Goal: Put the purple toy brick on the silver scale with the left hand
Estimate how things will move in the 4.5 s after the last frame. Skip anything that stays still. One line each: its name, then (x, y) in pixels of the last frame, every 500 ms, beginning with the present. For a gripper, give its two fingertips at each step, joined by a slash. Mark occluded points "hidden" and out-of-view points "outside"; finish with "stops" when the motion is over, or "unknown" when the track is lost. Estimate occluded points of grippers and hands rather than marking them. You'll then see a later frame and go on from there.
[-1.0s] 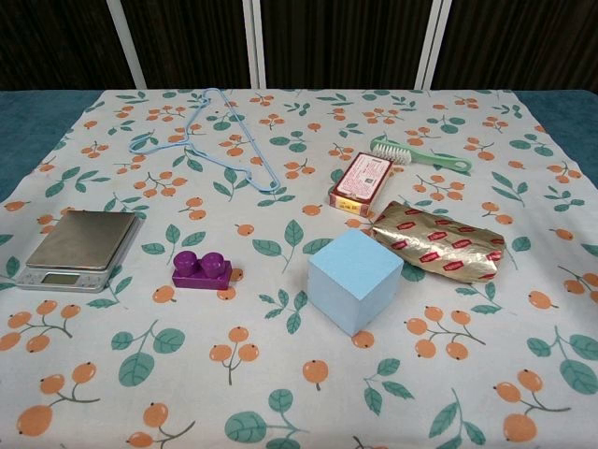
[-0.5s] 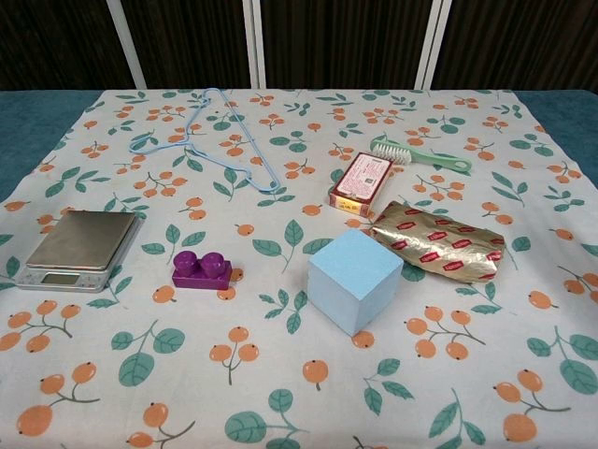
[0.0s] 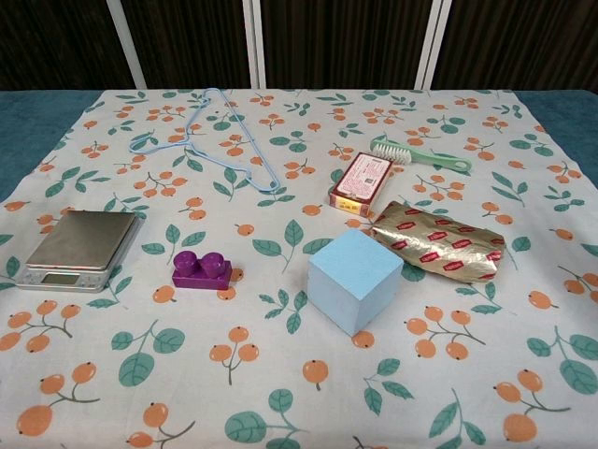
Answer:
purple toy brick: (202, 271) (202, 271) (202, 271) (202, 271) (202, 271) (202, 271) (198, 269) (169, 218) (88, 216) (71, 224)
gripper with orange fingertips: outside outside (155, 152)/(97, 239) (225, 237)/(188, 297) (229, 257)/(206, 297) (219, 256)/(200, 290) (211, 257)/(198, 284) (184, 205)/(171, 233) (105, 205)/(89, 231) (87, 211)/(69, 236)

